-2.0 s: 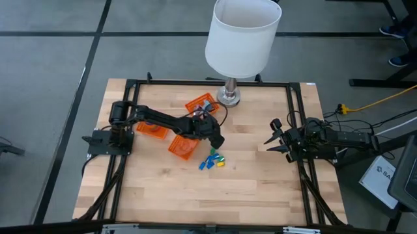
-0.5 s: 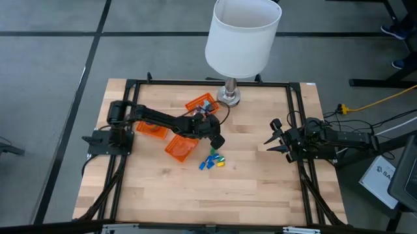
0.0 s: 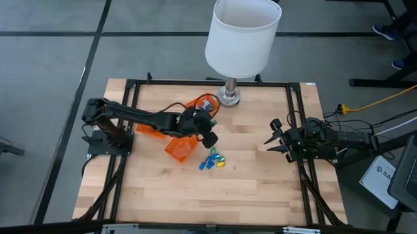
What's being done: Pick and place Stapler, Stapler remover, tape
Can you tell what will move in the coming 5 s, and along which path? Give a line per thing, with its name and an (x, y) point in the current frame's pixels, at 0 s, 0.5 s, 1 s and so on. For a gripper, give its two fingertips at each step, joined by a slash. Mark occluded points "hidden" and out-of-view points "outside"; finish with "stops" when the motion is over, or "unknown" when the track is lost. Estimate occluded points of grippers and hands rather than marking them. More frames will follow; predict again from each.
small green stapler: (212, 123) hidden hidden hidden hidden hidden hidden hidden hidden (182, 139) (182, 139)
robot's left gripper: (212, 123)/(213, 125) (202, 129)/(203, 131) (190, 139)/(191, 141) (183, 142)/(184, 144) (181, 139)/(184, 141) (181, 138)/(185, 140) (192, 133)/(196, 137) (207, 135)/(210, 140) (215, 145)/(217, 149) (214, 147)/(217, 151) (212, 149)/(215, 153)

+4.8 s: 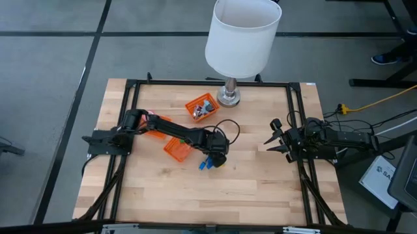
robot's left gripper: (213, 147)/(216, 151) (212, 149)/(214, 153) (212, 149)/(214, 151) (211, 141)/(213, 143) (200, 129)/(202, 132) (190, 130)/(191, 132) (185, 138)/(186, 140) (185, 138)/(188, 141) (185, 137)/(188, 141) (193, 136)/(195, 140) (214, 141)/(215, 146)

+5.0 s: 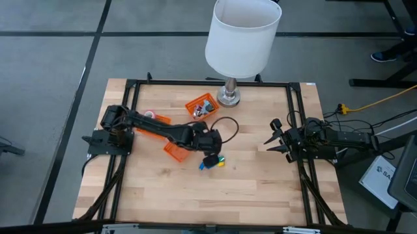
small blue stapler: (210, 164) hidden hidden hidden (210, 164) (197, 176) (181, 190) (172, 198) stops
robot's left gripper: (214, 141)/(215, 146) (217, 147)/(219, 152) (217, 151)/(219, 157) (217, 152)/(219, 161) (216, 151)/(219, 160) (218, 152)/(220, 161) (215, 151)/(217, 160) (215, 153)/(216, 160) (215, 157)/(215, 159) (210, 149)/(211, 151) (204, 140)/(205, 142)

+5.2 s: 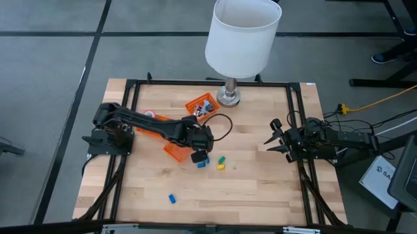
robot's left gripper: (201, 136)/(202, 139) (192, 138)/(193, 140) (182, 141)/(183, 144) (182, 138)/(184, 142) (182, 142)/(184, 147) (192, 146)/(194, 152) (193, 177)/(191, 182) (176, 200)/(172, 205) (175, 199)/(171, 205) (174, 198)/(170, 203) (181, 186)/(180, 189)

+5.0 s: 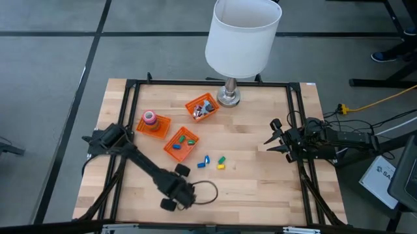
small blue stapler: hidden hidden (233, 155) (236, 147) hidden hidden hidden hidden (184, 147) hidden hidden
robot's left gripper: (181, 186)/(180, 189) (207, 174)/(206, 176) (233, 157)/(233, 160) (236, 147)/(236, 150) (227, 134)/(228, 136) (200, 128)/(201, 131) (193, 132)/(194, 135) (186, 133)/(188, 136) (183, 133)/(185, 137) (194, 138)/(197, 142) (205, 147)/(207, 151)

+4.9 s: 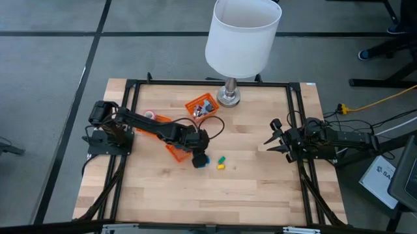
robot's left gripper: (203, 147)/(204, 151) (214, 154)/(214, 158) (214, 157)/(214, 161) (212, 160)/(212, 164) (208, 166)/(208, 171) (205, 159)/(205, 164) (203, 156)/(204, 162) (203, 155)/(204, 163) (206, 158)/(205, 167) (202, 162)/(202, 171) (202, 164)/(202, 167)

